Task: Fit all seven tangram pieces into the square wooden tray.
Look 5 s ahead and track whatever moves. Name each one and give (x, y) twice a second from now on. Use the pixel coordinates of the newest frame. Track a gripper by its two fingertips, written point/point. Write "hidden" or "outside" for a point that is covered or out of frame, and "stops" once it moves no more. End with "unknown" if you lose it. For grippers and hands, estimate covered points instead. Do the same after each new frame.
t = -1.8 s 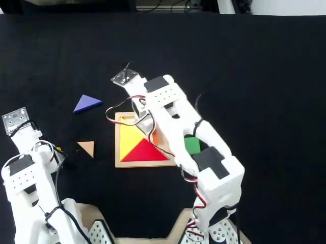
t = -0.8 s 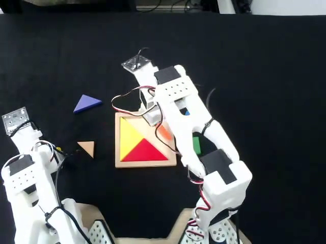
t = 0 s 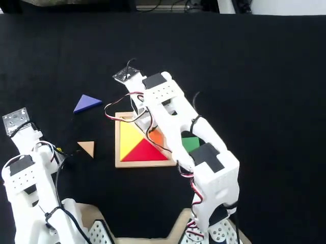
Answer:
orange parallelogram piece: (156, 135) (155, 135) (154, 133) (153, 133) (153, 132) (153, 132) (153, 131) (154, 131) (155, 130) (155, 127) (155, 115)
left gripper: (60, 150)/(56, 154) (60, 150)/(56, 154) (60, 150)/(56, 154) (60, 150)/(56, 154) (60, 150)/(56, 154) (60, 150)/(56, 154) (60, 150)/(56, 154) (60, 150)/(57, 154) (60, 150)/(57, 154) (66, 145)/(60, 149) (95, 119)/(77, 125)
right gripper: (149, 135)/(162, 128) (150, 134)/(162, 128) (151, 134)/(164, 128) (150, 131)/(163, 126) (149, 129)/(163, 125) (151, 127)/(166, 122) (158, 125)/(172, 120) (156, 128)/(170, 121) (152, 131)/(166, 124) (148, 132)/(162, 123) (150, 122)/(162, 113)

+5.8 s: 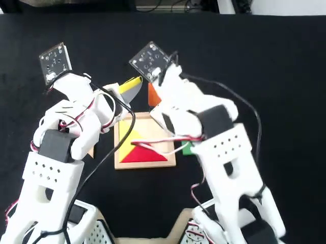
orange parallelogram piece: (155, 97) (152, 101) (149, 105) hidden (232, 70) hidden hidden (232, 70) (228, 77) (213, 98) hidden
left gripper: (141, 77)/(104, 87) (139, 83)/(114, 91) (138, 88)/(124, 95) (137, 93)/(130, 98) (110, 83)/(97, 91) (89, 101)/(79, 107) (84, 115)/(73, 119) (81, 126)/(70, 130) stops
right gripper: (151, 105)/(163, 96) (149, 109)/(160, 99) (146, 112)/(156, 103) (143, 112)/(153, 104) (152, 108)/(162, 101) (199, 83)/(213, 77) (218, 75)/(233, 73) (228, 74)/(242, 74) (226, 81)/(239, 77) (212, 93)/(225, 91) (209, 91)/(222, 92)

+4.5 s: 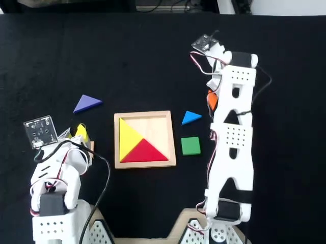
orange parallelogram piece: (213, 98) hidden hidden hidden (213, 95) (214, 95) (213, 95) (209, 96) (194, 99) (173, 115) (165, 142)
right gripper: (212, 93)/(225, 91) (209, 91)/(222, 92) (205, 90)/(219, 92) (206, 90)/(219, 93) (209, 88)/(222, 91) (211, 88)/(224, 91) (209, 89)/(222, 92) (205, 91)/(218, 93) (190, 94)/(203, 94) (167, 112)/(180, 108) (157, 141)/(170, 135)

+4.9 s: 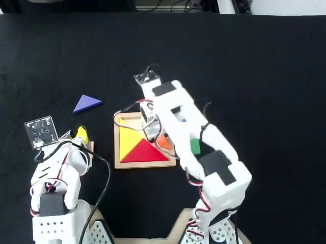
orange parallelogram piece: (165, 142) (165, 141) (166, 140) (169, 139) (168, 137) (167, 138) (171, 140) (173, 142) (173, 143) (172, 144) (173, 146)
square wooden tray: (144, 139) (146, 139) (148, 139) (153, 139) stops
large yellow triangle: (127, 139) (129, 139) (131, 138) (136, 139) stops
large red triangle: (144, 154) (146, 153) (148, 153) (153, 153) stops
right gripper: (156, 141)/(170, 135) (157, 141)/(171, 135) (158, 141)/(172, 136) (159, 137)/(174, 132) (157, 129)/(172, 126) (156, 132)/(171, 128) (162, 136)/(176, 131) (165, 138)/(178, 133) (164, 134)/(177, 129) (163, 129)/(176, 125) (163, 123)/(176, 119)

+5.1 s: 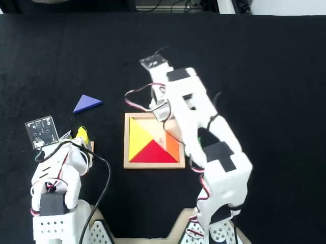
orange parallelogram piece: (173, 146) (173, 146) (173, 146) (169, 148) (167, 145) (166, 142) (163, 139) (158, 137) (154, 135) (149, 142) (148, 144)
square wooden tray: (154, 140) (154, 140) (154, 140) (149, 146) (148, 143) (146, 140) (144, 136) (140, 131) (137, 127) (131, 134) (130, 136)
large yellow triangle: (137, 139) (137, 139) (137, 139) (132, 147) (131, 144) (129, 142) (127, 137) (125, 129) (122, 122) (116, 131) (115, 133)
large red triangle: (153, 154) (153, 154) (153, 154) (150, 160) (149, 157) (148, 154) (145, 149) (139, 144) (134, 139) (128, 148) (127, 150)
left gripper: (81, 126)/(71, 130) (82, 125)/(72, 129) (82, 125)/(72, 129) (82, 125)/(72, 129) (82, 125)/(72, 129) (82, 125)/(72, 129) (82, 125)/(72, 129) (82, 125)/(72, 129) (82, 125)/(72, 129) (82, 125)/(72, 129) (66, 111)/(47, 119)
right gripper: (163, 121)/(176, 118) (180, 121)/(193, 117) (174, 126)/(187, 122) (168, 128)/(181, 125) (166, 124)/(179, 122) (163, 120)/(177, 120) (163, 118)/(176, 118) (163, 116)/(176, 117) (163, 114)/(176, 115) (156, 120)/(169, 120) (151, 108)/(165, 108)

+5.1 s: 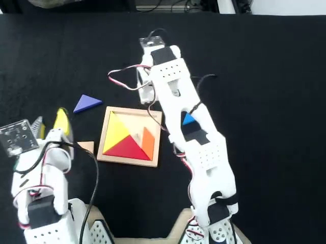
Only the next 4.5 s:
purple triangle: (87, 103) (87, 103) (87, 103) (87, 103) (87, 103) (87, 103) hidden (71, 111) stops
left gripper: (62, 108)/(41, 117) (36, 113)/(17, 123) (53, 107)/(35, 117) (81, 99)/(62, 108) (91, 96)/(72, 108) (101, 92)/(81, 109) (99, 99)/(84, 112) (81, 98)/(62, 109) (81, 102)/(64, 114) (84, 106)/(68, 119)
right gripper: (150, 105)/(164, 104) (137, 107)/(150, 101) (157, 102)/(171, 96) (185, 95)/(199, 91) (182, 100)/(196, 96) (178, 105)/(193, 101) stops

